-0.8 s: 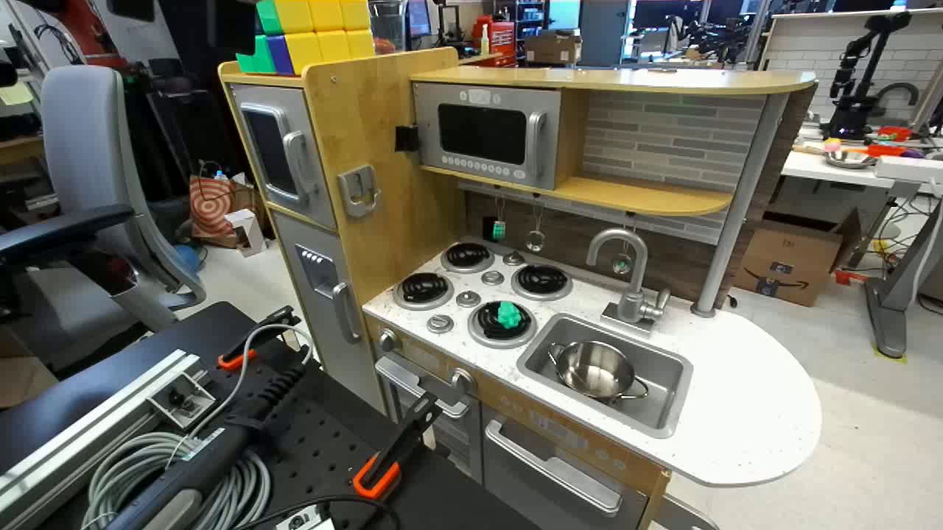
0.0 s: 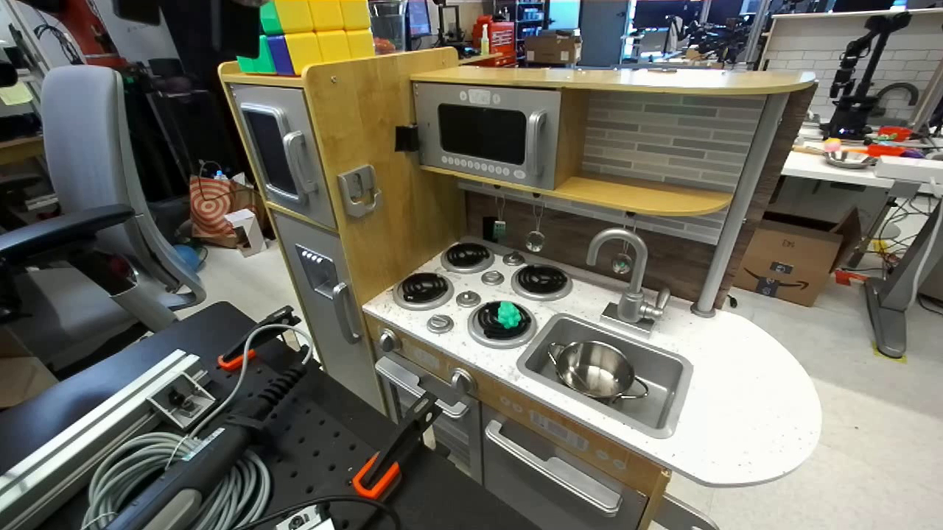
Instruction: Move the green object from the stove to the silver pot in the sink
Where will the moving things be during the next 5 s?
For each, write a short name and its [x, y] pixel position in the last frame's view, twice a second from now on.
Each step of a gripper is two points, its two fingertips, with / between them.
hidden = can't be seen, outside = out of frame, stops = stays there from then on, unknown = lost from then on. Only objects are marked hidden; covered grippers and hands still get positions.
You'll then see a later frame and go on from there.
gripper: [236, 53]/[143, 23] [407, 67]/[330, 59] [460, 85]/[389, 87] [485, 85]/[396, 93] [508, 95]/[417, 107] [522, 103]/[444, 122] [513, 199]/[449, 209] [528, 220]/[467, 227] [515, 222]/[458, 231] [525, 254]/[475, 262] [535, 291]/[489, 295]

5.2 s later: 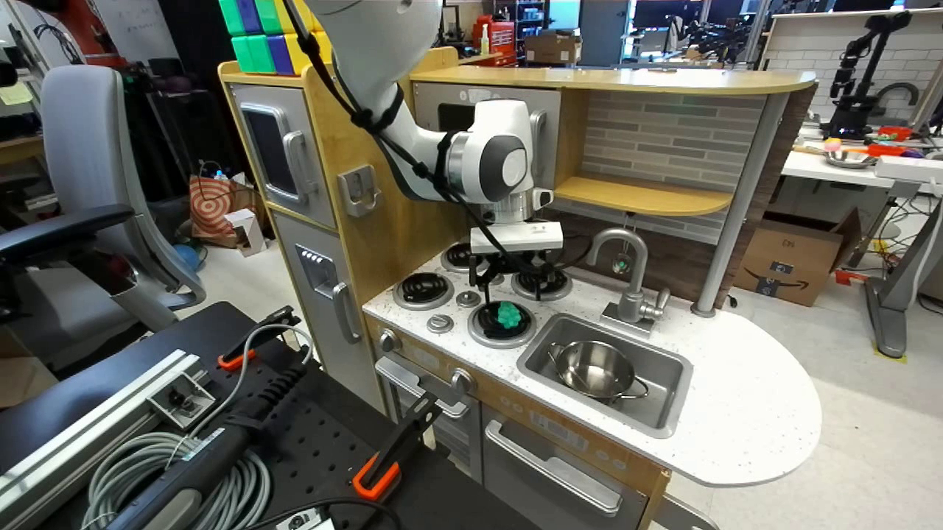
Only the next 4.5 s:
green toy: [508, 315] [508, 315] [508, 315] [508, 315] [547, 317] [556, 319] [550, 322] [571, 337] [581, 340] [592, 342]
gripper: [536, 298]/[491, 301] [534, 309]/[489, 311] [521, 323]/[489, 324] [518, 323]/[497, 323] [559, 329]/[535, 327] [568, 334]/[544, 328] [561, 337]/[540, 326] [583, 353]/[564, 339] [603, 359]/[588, 342] [612, 360]/[599, 344]

